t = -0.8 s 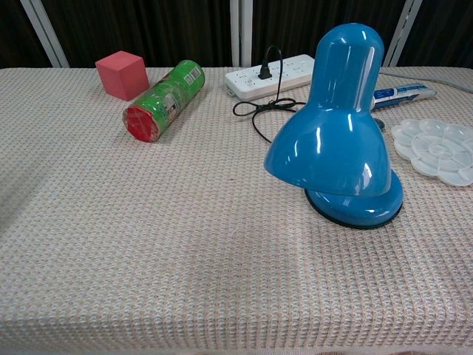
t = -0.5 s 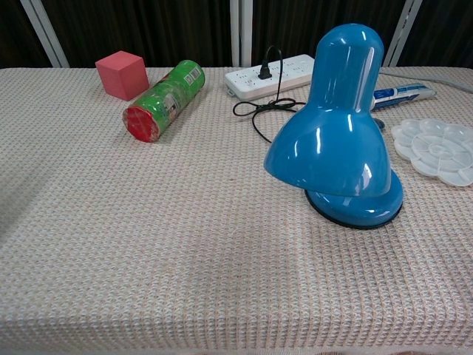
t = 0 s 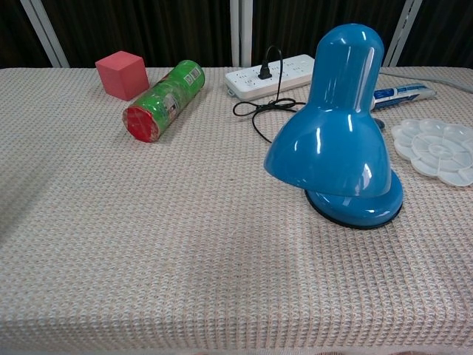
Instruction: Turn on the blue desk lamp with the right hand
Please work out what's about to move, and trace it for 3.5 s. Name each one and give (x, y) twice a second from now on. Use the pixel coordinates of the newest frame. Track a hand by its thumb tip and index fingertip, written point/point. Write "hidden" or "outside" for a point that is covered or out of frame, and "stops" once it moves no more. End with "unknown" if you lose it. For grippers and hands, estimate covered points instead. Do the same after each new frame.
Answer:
right robot hand: outside outside outside (433, 222)/(384, 175) (425, 231)/(375, 182) (429, 237)/(380, 183) (432, 236)/(386, 186) outside

